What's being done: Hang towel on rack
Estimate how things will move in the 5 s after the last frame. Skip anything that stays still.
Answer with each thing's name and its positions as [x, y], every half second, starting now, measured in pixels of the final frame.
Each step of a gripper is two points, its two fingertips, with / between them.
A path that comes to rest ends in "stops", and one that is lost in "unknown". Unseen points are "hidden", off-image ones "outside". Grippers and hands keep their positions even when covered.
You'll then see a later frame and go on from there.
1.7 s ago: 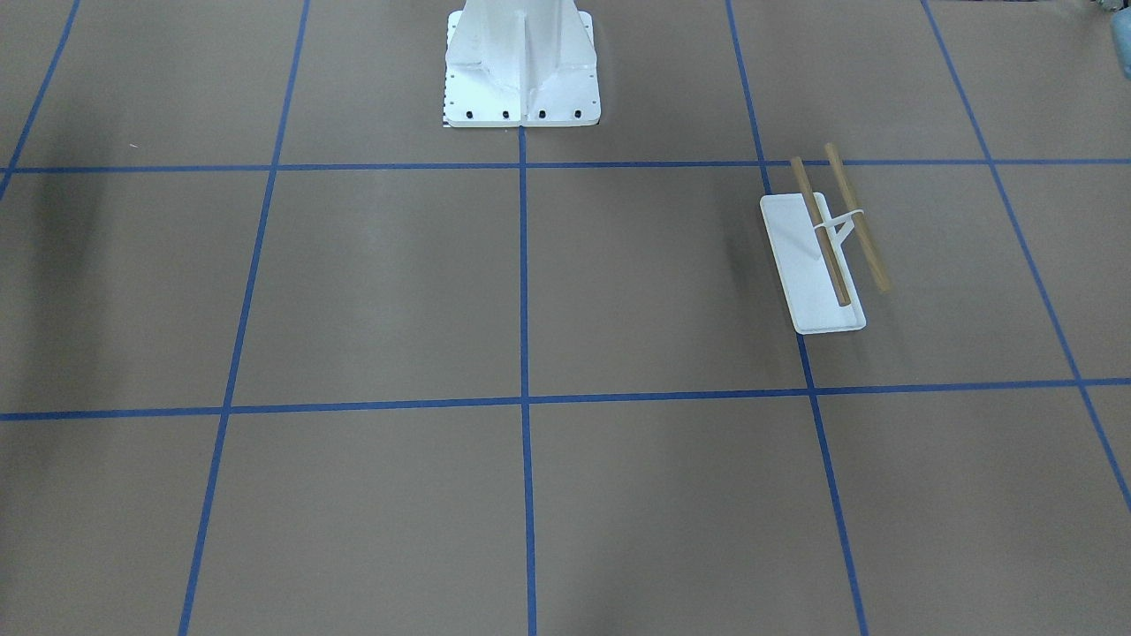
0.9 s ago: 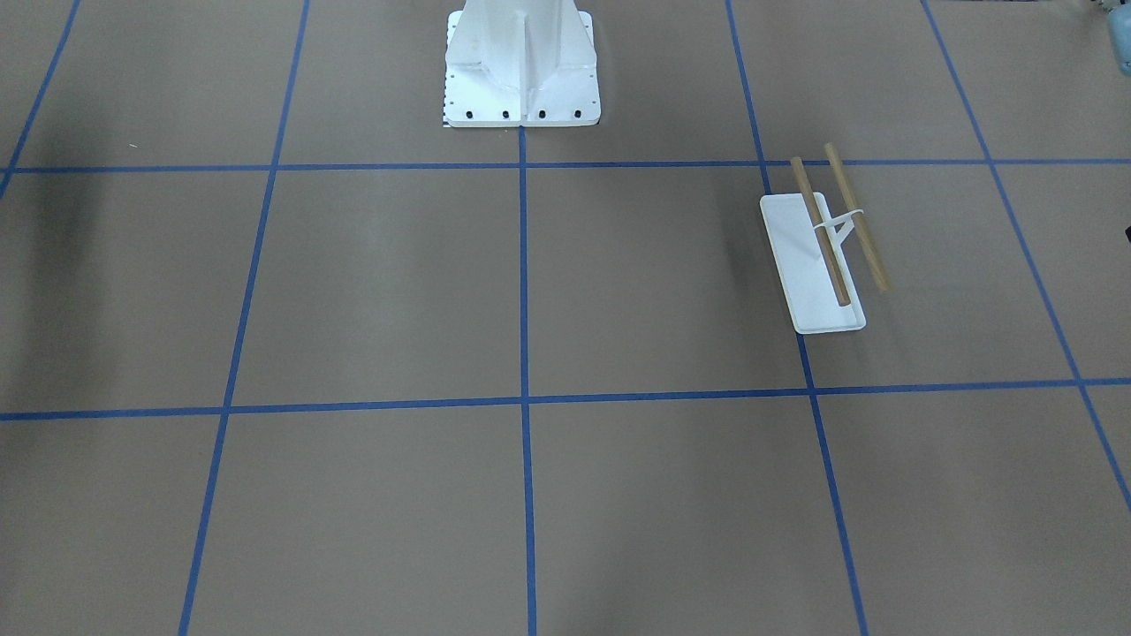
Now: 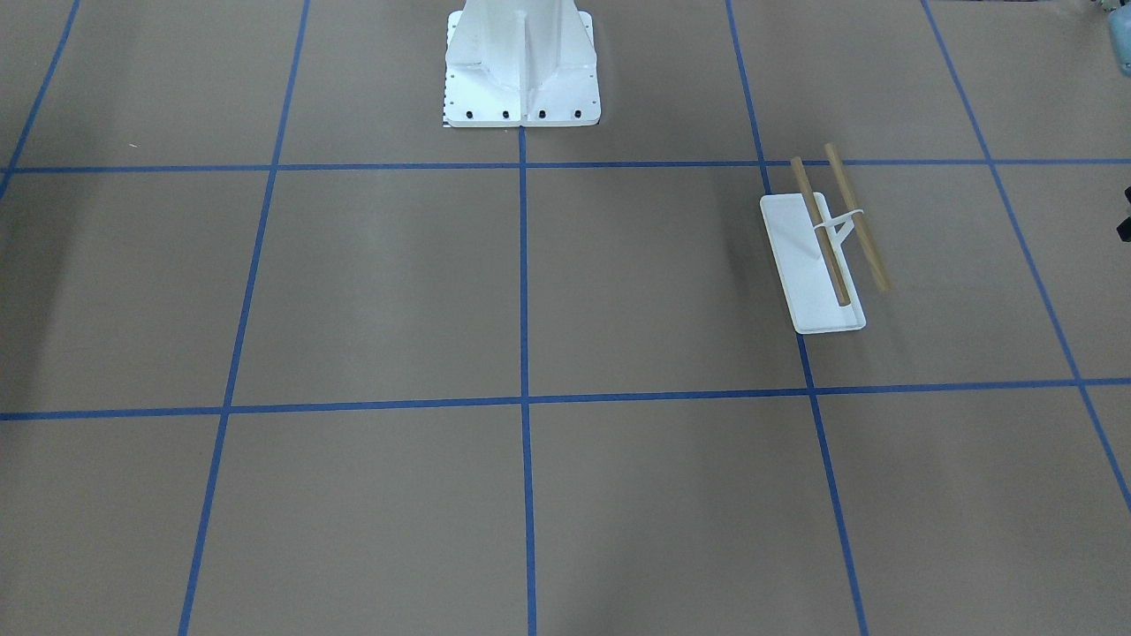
blue towel: hidden hidden hidden hidden hidden hidden hidden hidden hidden [194, 317] [315, 272]
robot's left gripper: outside/[1126, 236] outside/[1125, 238] outside/[1125, 238] outside/[1125, 239] outside/[1125, 239] outside/[1125, 239] outside/[1122, 237] outside/[1099, 240] [1069, 284]/[1004, 277] [926, 308]/[864, 303] [809, 292]/[745, 270]
robot's right gripper: outside outside outside outside outside outside outside outside outside [175, 286]/[173, 286] [320, 222]/[318, 222]

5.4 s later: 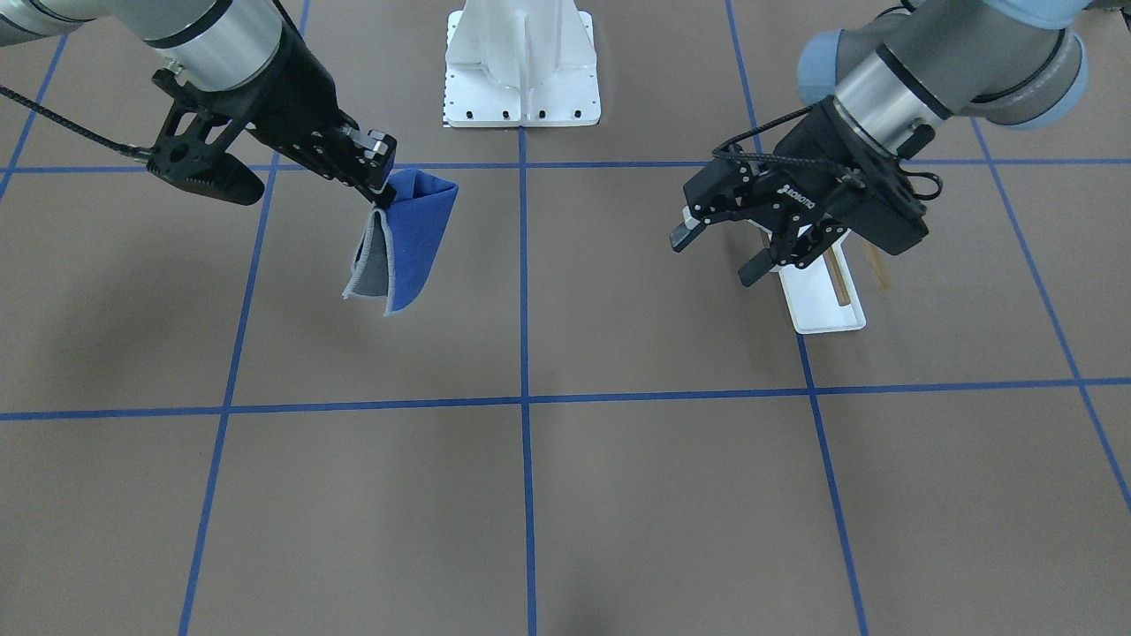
blue towel: [403, 238] [451, 244] [499, 249] [516, 243] [521, 240] [522, 237] [531, 237] [570, 248] [606, 269] [712, 265] [815, 246]
robot's left gripper: [740, 278]/[677, 245] [660, 252]/[599, 213] [625, 233]/[567, 187] [606, 229]/[553, 186] [596, 226]/[552, 192] [582, 219]/[558, 200] [567, 207]/[567, 206] [569, 208]/[568, 207] [602, 225]/[601, 225] [721, 226]/[720, 225] [828, 203]/[828, 203]
robot's right gripper: [390, 201]/[388, 200] [438, 191]/[436, 190] [491, 211]/[489, 211] [515, 205]/[513, 205] [519, 200]/[517, 200] [523, 196]/[521, 196] [529, 194]/[527, 194] [540, 194]/[517, 191] [545, 199]/[476, 190] [525, 215]/[456, 204] [491, 235]/[426, 225]

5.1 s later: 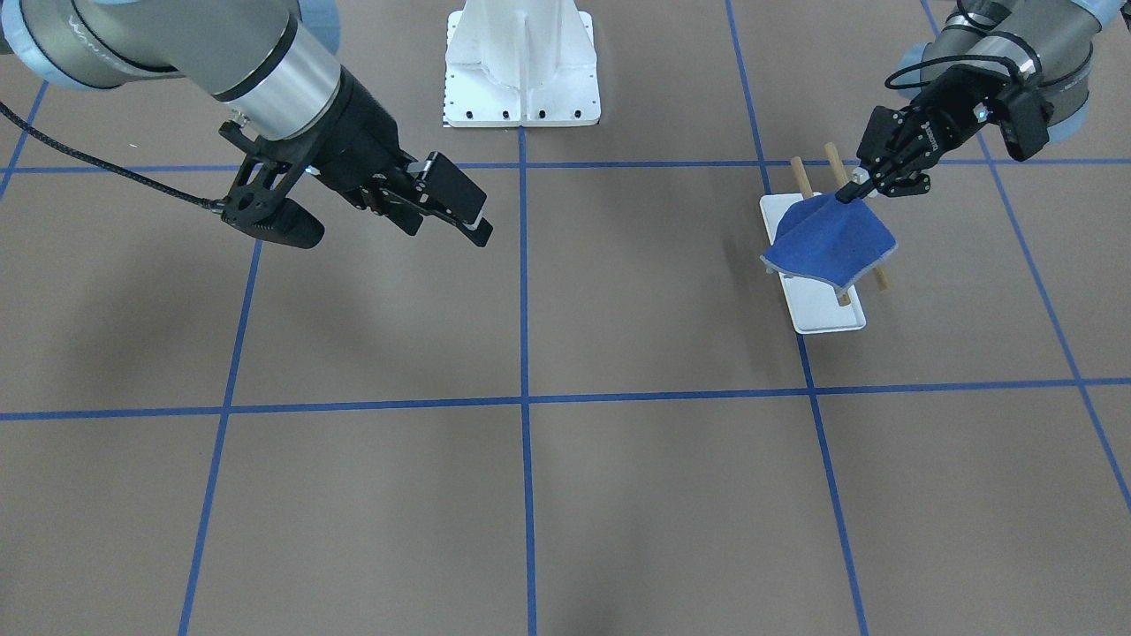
blue towel: [829, 242] [847, 249] [865, 256] [874, 255] [879, 252] [869, 259] [841, 279] stops
robot's left gripper: [839, 203]/[838, 203] [863, 212]/[863, 211] [895, 222]/[895, 222] [918, 217]/[918, 217] [930, 212]/[929, 210] [934, 223]/[926, 204] [943, 236]/[929, 203] [952, 267]/[930, 231] [1048, 349]/[1009, 325] outside/[1124, 398] outside
robot's right gripper: [486, 238]/[422, 228] [475, 243]/[413, 234] [472, 245]/[410, 236] [465, 249]/[404, 239] [461, 251]/[400, 241] [456, 254]/[395, 243] [449, 258]/[389, 246] [384, 267]/[326, 257] [202, 304]/[144, 300] [5, 346]/outside outside

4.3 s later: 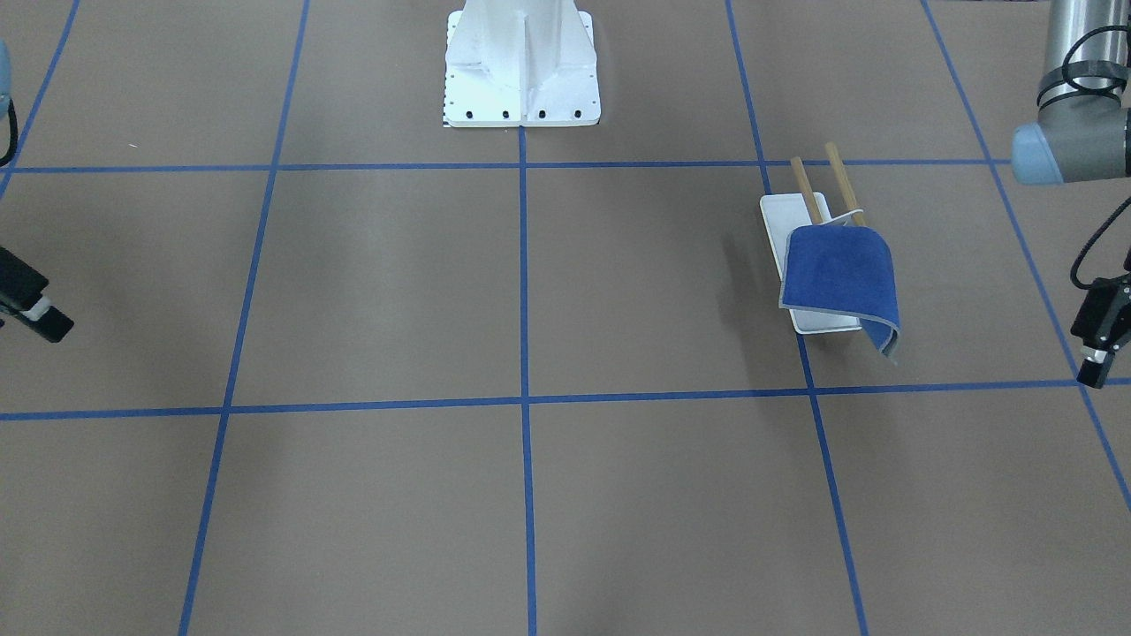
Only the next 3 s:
robot's left gripper: outside/[1091, 384] outside outside outside outside outside outside
robot's right gripper: [67, 334]/[3, 333] outside outside outside outside outside outside

